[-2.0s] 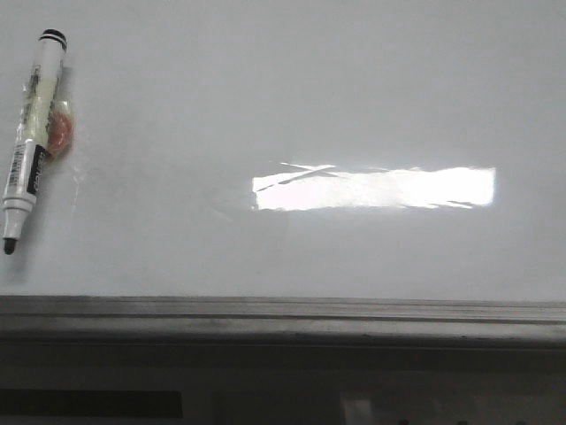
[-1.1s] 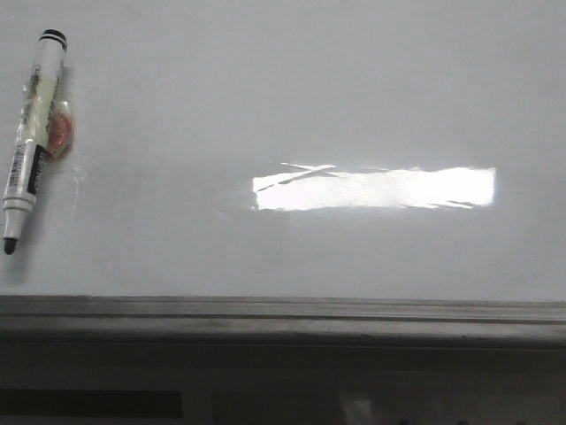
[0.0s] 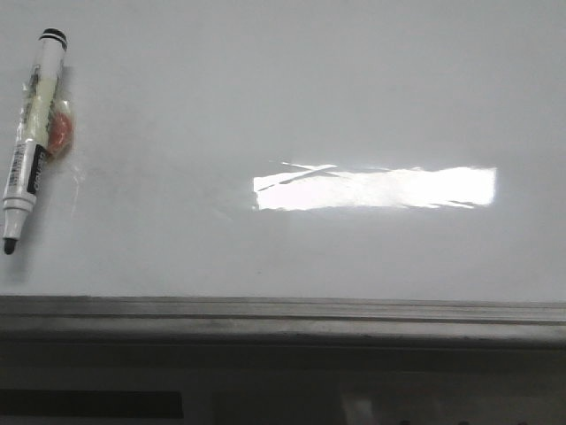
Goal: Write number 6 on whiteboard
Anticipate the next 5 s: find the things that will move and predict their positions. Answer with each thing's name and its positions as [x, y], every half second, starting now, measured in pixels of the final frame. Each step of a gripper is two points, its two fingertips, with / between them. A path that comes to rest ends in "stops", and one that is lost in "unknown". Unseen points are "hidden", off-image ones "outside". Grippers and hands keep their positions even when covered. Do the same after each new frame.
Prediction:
white marker with taped red magnet: [34, 139] [34, 139] [34, 139] [34, 139] [39, 140] [46, 141] [68, 125] [94, 89] [96, 85] [120, 92] [222, 75]
left gripper: outside outside outside [3, 81]/[0, 93] [19, 111]/[9, 117] [45, 157]/[24, 156] [75, 173]/[42, 156] [106, 142]/[68, 111] [110, 141]/[71, 107] [87, 124]/[52, 95] [17, 50]/[0, 40]
right gripper: outside outside outside outside outside outside [405, 90]/[354, 0] [256, 14]/[153, 0] [170, 26]/[96, 15] [175, 37]/[112, 24] [237, 51]/[192, 37]

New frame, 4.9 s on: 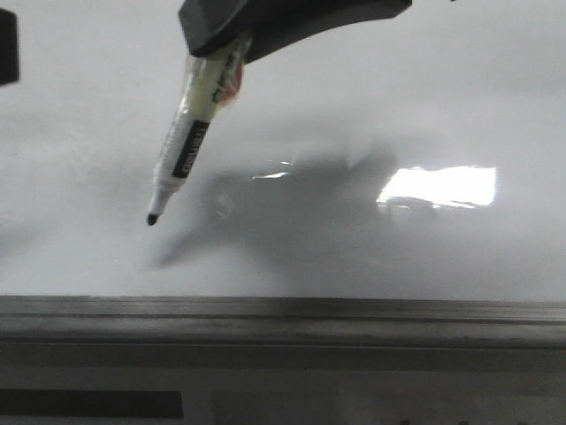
white marker with taped red magnet: [202, 99] [285, 0] [245, 19] [205, 39] [164, 58] [132, 68] [127, 73] [66, 120] [69, 144] [70, 155] [69, 156]
left gripper: [17, 50]/[0, 40] outside outside outside [44, 80]/[0, 58] [116, 135]/[77, 115] [133, 151]/[96, 130] [83, 179]/[49, 177] [87, 200]/[49, 212] [100, 197]/[47, 226] [74, 158]/[23, 190]
right gripper: [237, 51]/[192, 37] outside outside outside [203, 12]/[159, 0] [175, 14]/[124, 0] [172, 16]/[119, 3] [236, 40]/[96, 7] [234, 43]/[96, 10] [233, 44]/[96, 10] outside

